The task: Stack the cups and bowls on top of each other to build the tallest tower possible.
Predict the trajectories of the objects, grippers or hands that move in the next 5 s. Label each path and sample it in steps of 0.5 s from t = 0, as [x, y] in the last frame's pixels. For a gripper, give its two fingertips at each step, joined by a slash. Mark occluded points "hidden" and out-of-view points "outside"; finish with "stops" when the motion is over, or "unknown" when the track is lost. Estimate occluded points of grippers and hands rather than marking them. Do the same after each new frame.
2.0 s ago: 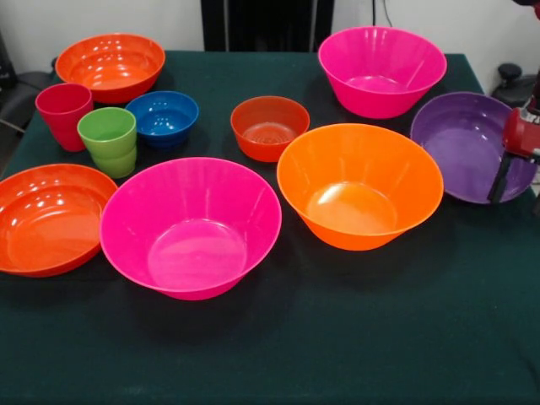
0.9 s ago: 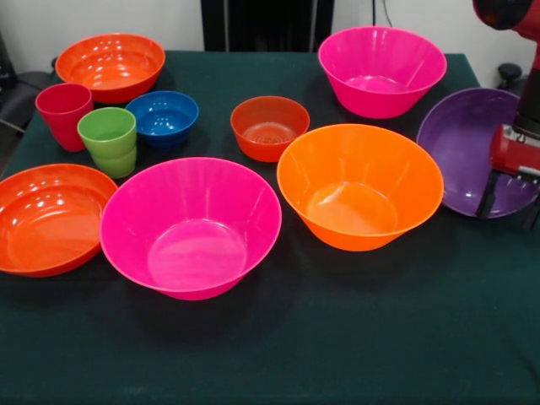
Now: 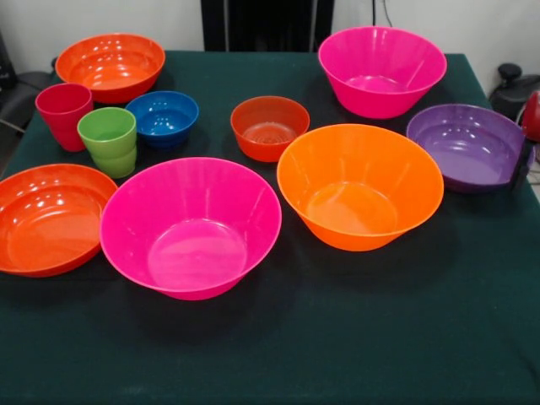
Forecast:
purple shallow bowl: [471, 149] [471, 149] [471, 149] [471, 149] [471, 149] [469, 149] [466, 149] [465, 151] [462, 159] [463, 159] [469, 159]
red robot gripper: [515, 189]/[538, 201] [523, 184]/[538, 195] [500, 179]/[538, 190] [488, 176]/[532, 186] [489, 176]/[532, 186] [481, 184]/[523, 195] [480, 189]/[520, 200] [483, 190]/[517, 198] [496, 189]/[520, 194] [497, 191]/[521, 196] [508, 185]/[529, 190]

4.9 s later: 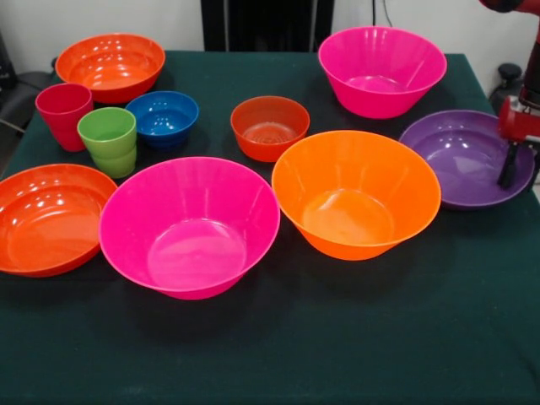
purple shallow bowl: [467, 159] [480, 158] [493, 157] [507, 166] [522, 179] [533, 188] [534, 209] [524, 230] [515, 245] [501, 255] [492, 267]
red robot gripper: [504, 186]/[527, 192] [523, 180]/[536, 186] outside outside outside outside outside outside outside [538, 236]/[538, 240] [538, 240]/[538, 242]

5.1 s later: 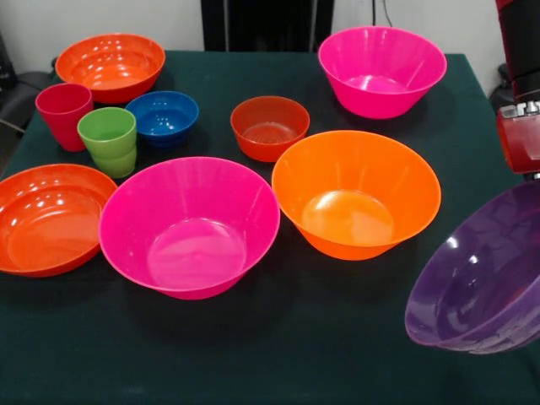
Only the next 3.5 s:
purple shallow bowl: [490, 269] [486, 287] [498, 277] [503, 203] [528, 142] [538, 119] [533, 127] [520, 117]
red robot gripper: [538, 240]/[538, 243] [538, 257]/[538, 260] [538, 248]/[538, 250] [538, 190]/[538, 192] outside outside outside outside

